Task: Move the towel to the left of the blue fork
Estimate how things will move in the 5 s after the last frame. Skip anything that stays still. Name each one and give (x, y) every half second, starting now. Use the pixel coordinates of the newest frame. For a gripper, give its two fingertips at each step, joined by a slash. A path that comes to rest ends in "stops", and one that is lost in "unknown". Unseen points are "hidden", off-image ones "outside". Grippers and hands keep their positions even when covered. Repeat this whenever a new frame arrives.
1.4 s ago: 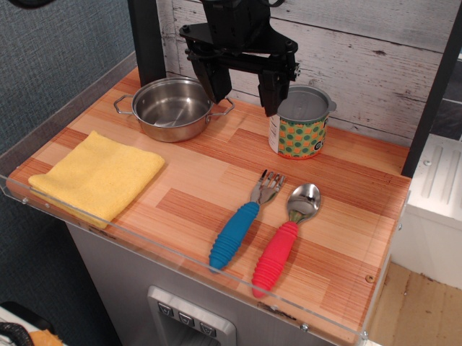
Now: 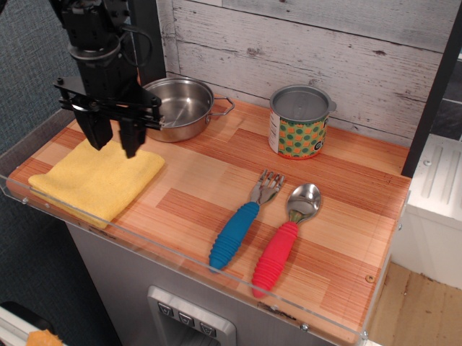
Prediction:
yellow folded towel: (98, 177) (98, 177) (98, 177) (99, 178) (108, 180) (139, 187) (166, 189) (179, 186) (187, 190) (185, 191) (180, 194)
black robot gripper: (100, 149)/(131, 157) (99, 165)/(110, 169) (101, 179)/(108, 180) (102, 181)/(109, 183) (110, 185)/(118, 187) (142, 191)/(151, 193) (169, 192)/(178, 194) (182, 190)/(190, 192) (191, 193)/(199, 195) (186, 193)/(200, 195) (176, 185)/(211, 189)

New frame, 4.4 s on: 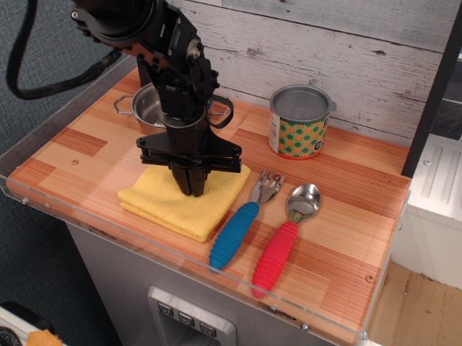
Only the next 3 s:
black robot gripper: (188, 195)/(198, 196) (178, 187)/(209, 190) (165, 174)/(219, 178) (173, 155)/(227, 162) (194, 141)/(250, 154) (170, 116)/(224, 125) (145, 91)/(199, 96)

